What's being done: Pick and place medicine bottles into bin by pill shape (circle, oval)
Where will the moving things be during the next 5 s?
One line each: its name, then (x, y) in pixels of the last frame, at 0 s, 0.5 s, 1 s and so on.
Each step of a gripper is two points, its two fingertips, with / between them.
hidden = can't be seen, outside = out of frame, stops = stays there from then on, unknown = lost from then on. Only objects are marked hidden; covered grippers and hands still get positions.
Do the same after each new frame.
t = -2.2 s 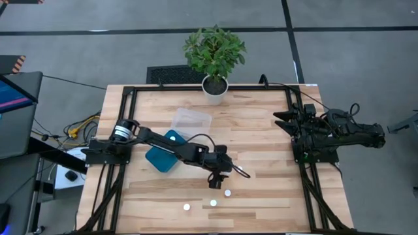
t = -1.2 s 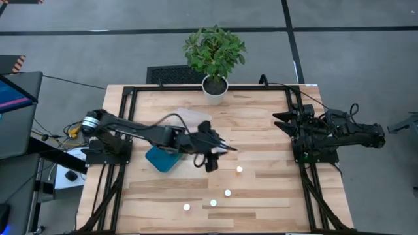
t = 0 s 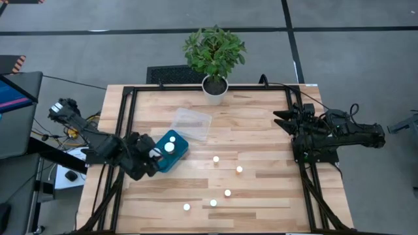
robot's left gripper: (156, 148)/(161, 156) (156, 150)/(161, 158) (158, 150)/(163, 157) (158, 148)/(163, 156) (157, 150)/(162, 157) (157, 149)/(161, 157) (157, 151)/(163, 161) (160, 152)/(167, 161) (163, 152)/(169, 162) (168, 157)/(174, 166) (184, 157)/(188, 166)
robot's right gripper: (274, 120)/(273, 112) (274, 117)/(274, 110) (274, 116)/(274, 109) (274, 116)/(274, 109) (274, 116)/(274, 109) (274, 116)/(274, 109) (274, 116)/(275, 109) (274, 116)/(274, 109) (274, 116)/(274, 109) (273, 117)/(274, 110) (265, 127)/(265, 120)

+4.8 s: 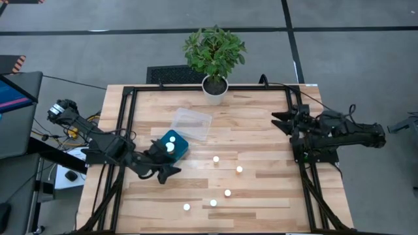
robot's left gripper: (176, 161)/(181, 170) (190, 163)/(188, 173) (183, 172)/(180, 185) (186, 171)/(185, 186) (203, 155)/(197, 169) (204, 147)/(202, 158) (187, 126)/(182, 140) (175, 142)/(172, 156) (163, 128)/(159, 142) (149, 117)/(148, 130) (151, 122)/(151, 132)
robot's right gripper: (270, 121)/(271, 115) (254, 135)/(255, 128) (250, 155)/(248, 148) (250, 159)/(247, 151) (274, 152)/(265, 140) (285, 148)/(275, 135) (285, 138)/(276, 125) (283, 134)/(276, 121) (292, 124)/(286, 111) (295, 122)/(290, 109) (286, 125)/(282, 113)

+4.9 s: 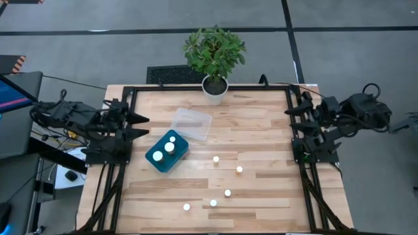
robot's left gripper: (150, 121)/(150, 131) (161, 138)/(161, 146) (179, 178)/(174, 188) (172, 160)/(160, 173) (168, 114)/(162, 126) (163, 106)/(157, 116) (159, 103)/(155, 110) (160, 102)/(159, 109) (150, 95)/(147, 99) (149, 102)/(145, 110) (149, 102)/(145, 109)
robot's right gripper: (289, 125)/(284, 113) (284, 124)/(280, 113) (272, 131)/(269, 121) (272, 127)/(268, 116) (295, 115)/(290, 103) (306, 113)/(300, 102) (300, 117)/(295, 105) (299, 118)/(295, 106) (292, 120)/(287, 109) (279, 120)/(276, 108) (283, 117)/(280, 105)

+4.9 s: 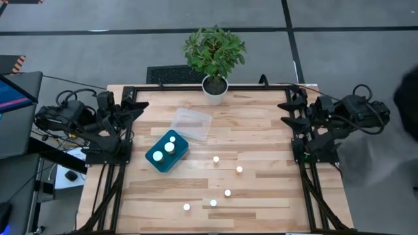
robot's left gripper: (150, 104)/(145, 110) (150, 102)/(146, 108) (151, 99)/(149, 104) (164, 112)/(161, 119) (188, 159)/(185, 168) (183, 146)/(176, 157) (175, 129)/(169, 140) (166, 116)/(161, 126) (163, 107)/(158, 113) (173, 124)/(169, 134) (173, 112)/(171, 119)
robot's right gripper: (281, 118)/(279, 105) (286, 116)/(283, 103) (286, 119)/(282, 107) (294, 121)/(289, 109) (288, 126)/(283, 115) (303, 119)/(297, 108) (301, 120)/(296, 109) stops

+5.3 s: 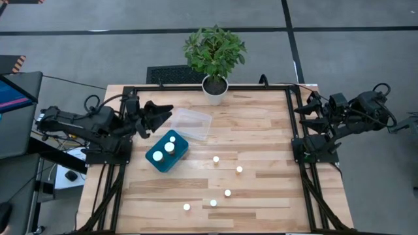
robot's left gripper: (173, 106)/(172, 112) (174, 100)/(173, 105) (175, 98)/(173, 102) (182, 119)/(179, 127) (189, 151)/(186, 159) (189, 185)/(187, 195) (188, 199)/(187, 212) (194, 158)/(195, 169) (192, 129)/(193, 138) (198, 122)/(197, 132) (190, 120)/(184, 129)
robot's right gripper: (299, 122)/(294, 111) (299, 122)/(294, 111) (299, 122)/(294, 111) (299, 122)/(294, 111) (300, 119)/(295, 109) (288, 125)/(284, 115) (266, 140)/(265, 130) (279, 127)/(276, 116) (289, 125)/(286, 114) (290, 125)/(286, 113) (294, 119)/(289, 107)

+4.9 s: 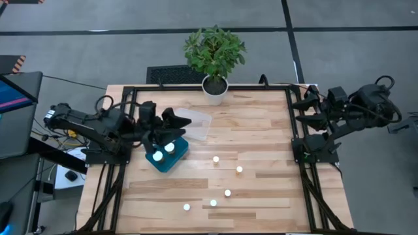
small amber pill bottle with white cap: (239, 170) (239, 170) (239, 170) (239, 170) (239, 170) hidden hidden hidden hidden hidden (228, 153)
robot's left gripper: (191, 120)/(186, 129) (191, 145)/(187, 155) (181, 165)/(179, 176) (174, 177)/(170, 191) (174, 179)/(167, 194) (171, 176)/(164, 190) (171, 176)/(164, 190) (171, 176)/(164, 190) (171, 176)/(164, 190) (165, 168)/(156, 182) (149, 141)/(139, 154)
robot's right gripper: (295, 118)/(290, 107) (268, 137)/(266, 126) (251, 157)/(252, 147) (244, 167)/(246, 156) (237, 172)/(239, 160) (238, 175)/(240, 163) (238, 176)/(240, 164) (238, 174)/(239, 166) (238, 173)/(239, 168) (237, 171)/(238, 166) (227, 148)/(228, 142)

